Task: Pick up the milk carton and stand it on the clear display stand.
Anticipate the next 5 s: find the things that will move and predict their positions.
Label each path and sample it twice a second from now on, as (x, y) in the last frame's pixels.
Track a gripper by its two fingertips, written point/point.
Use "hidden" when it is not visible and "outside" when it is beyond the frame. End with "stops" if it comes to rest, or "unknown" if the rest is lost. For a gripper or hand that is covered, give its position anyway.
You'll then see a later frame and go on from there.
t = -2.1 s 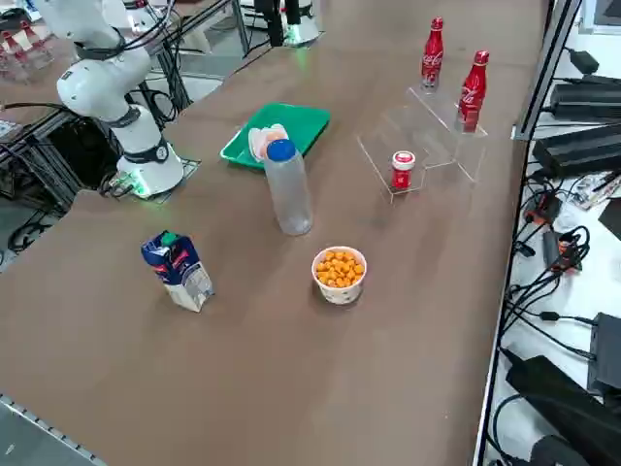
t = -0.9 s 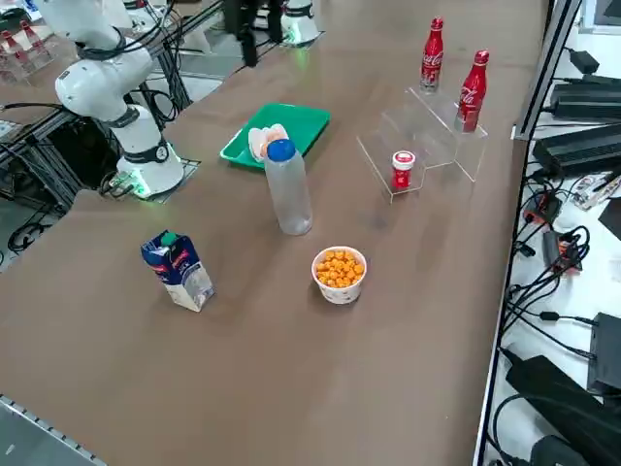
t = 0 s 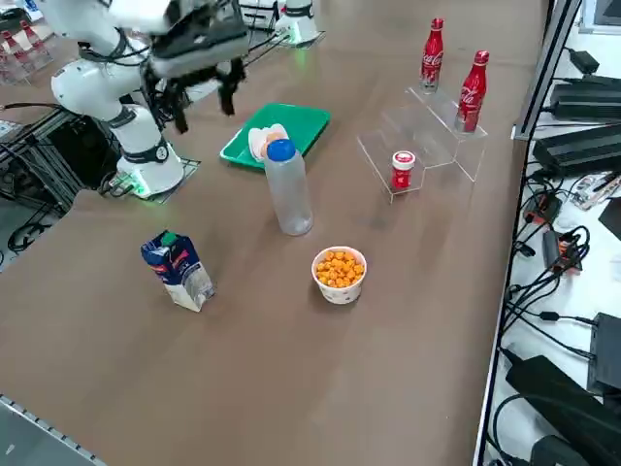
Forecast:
gripper: (183, 130)/(231, 114) (163, 163)/(213, 154) (151, 184)/(198, 185) (143, 204)/(187, 210) (140, 217)/(180, 225) (148, 227)/(187, 235) (149, 233)/(188, 241) (148, 241)/(186, 248) (150, 246)/(187, 254) (154, 252)/(189, 259) (161, 255)/(184, 260)

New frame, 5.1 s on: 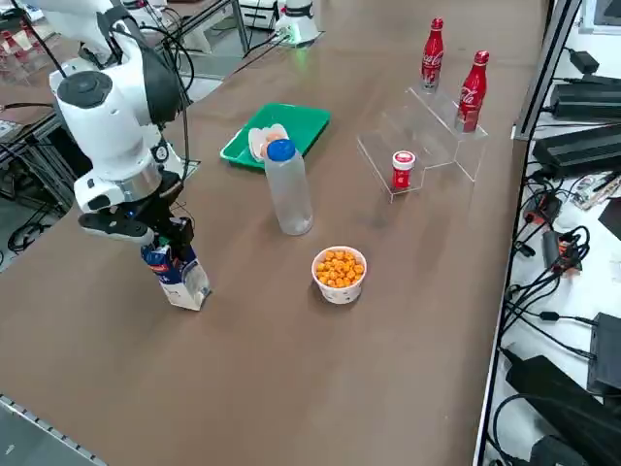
blue and white milk carton: (178, 271) (206, 238) (234, 205) (262, 172) (305, 137) (348, 102) (372, 89) (386, 86) (390, 86) (394, 88) (399, 91)
gripper: (161, 254)/(183, 259) (156, 243)/(176, 246) (163, 208)/(189, 206) (242, 153)/(265, 146) (301, 113)/(316, 104) (344, 90)/(351, 80) (369, 82)/(370, 72) (386, 77)/(384, 68) (395, 76)/(391, 68) (395, 81)/(390, 72) (401, 83)/(396, 75)

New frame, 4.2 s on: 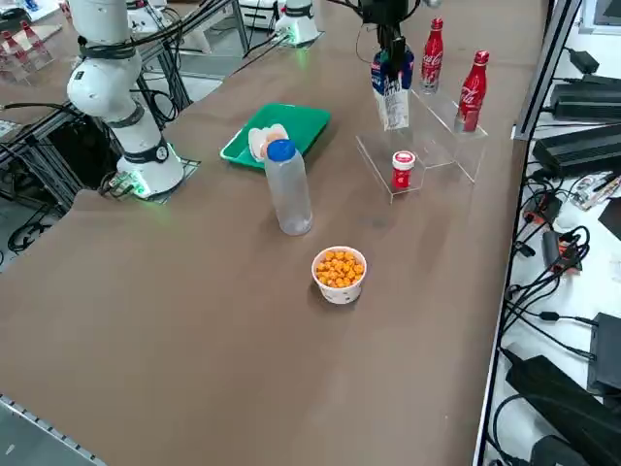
blue and white milk carton: (392, 86) (396, 90) (401, 93) (403, 94) (406, 96) (408, 97) stops
gripper: (394, 79)/(390, 71) (398, 80)/(392, 73) (403, 85)/(398, 77) (407, 86)/(401, 79) (410, 88)/(404, 80) (411, 89)/(406, 81) (413, 89)/(406, 80) (415, 89)/(406, 79) (419, 86)/(407, 71) (424, 73)/(413, 59) (421, 65)/(411, 52)

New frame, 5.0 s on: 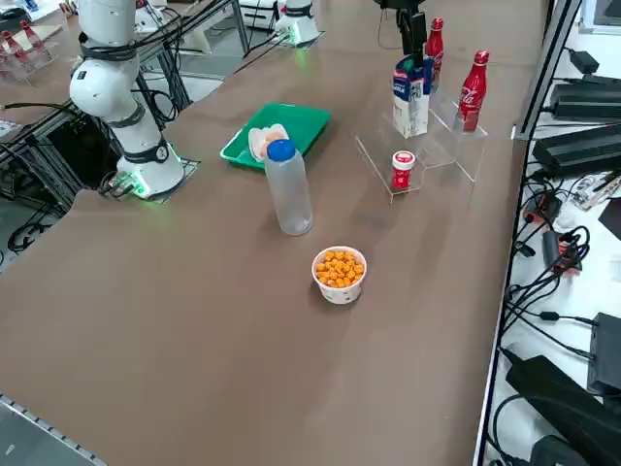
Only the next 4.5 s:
gripper: (421, 65)/(411, 52) (418, 58)/(410, 47) (409, 49)/(404, 38) (384, 33)/(385, 19) (359, 42)/(365, 26) (323, 43)/(335, 24) (307, 44)/(322, 23) (303, 46)/(318, 24) (289, 47)/(306, 24) (292, 44)/(307, 22)

